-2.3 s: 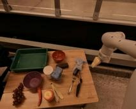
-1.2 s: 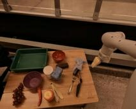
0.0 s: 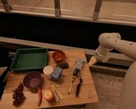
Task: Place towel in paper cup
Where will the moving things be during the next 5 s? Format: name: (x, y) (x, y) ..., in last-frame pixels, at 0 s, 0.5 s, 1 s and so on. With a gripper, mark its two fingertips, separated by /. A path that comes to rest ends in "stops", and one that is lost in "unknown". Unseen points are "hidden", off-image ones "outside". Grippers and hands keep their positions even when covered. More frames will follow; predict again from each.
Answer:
light blue-grey towel: (79, 64) (79, 64) (79, 64) (79, 64) (79, 64) (79, 65) (80, 65) (81, 65) (82, 62) (77, 60) (67, 60)
robot's right gripper: (91, 65)/(103, 61) (84, 63)/(96, 59) (81, 63)/(93, 59) (83, 65)/(95, 61) (77, 67)/(88, 64) (73, 66)/(84, 62) (77, 67)/(86, 63) (82, 66)/(85, 65) (83, 62)/(84, 62) (79, 60)/(80, 59) (70, 61)/(71, 60)

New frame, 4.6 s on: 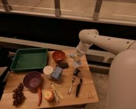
light blue-grey towel: (76, 60) (65, 60) (62, 62) (59, 63) (47, 69) (43, 71) (46, 70) (46, 71) (48, 70) (49, 72) (49, 72)
robot's right gripper: (78, 60)/(78, 59) (68, 61)/(69, 60) (64, 63)/(64, 62) (63, 63)/(63, 63) (49, 69)/(50, 68) (44, 71)/(44, 70) (49, 68)/(49, 67) (47, 74)/(50, 68) (48, 74)/(53, 65) (48, 72)/(52, 63) (53, 65)/(58, 57)

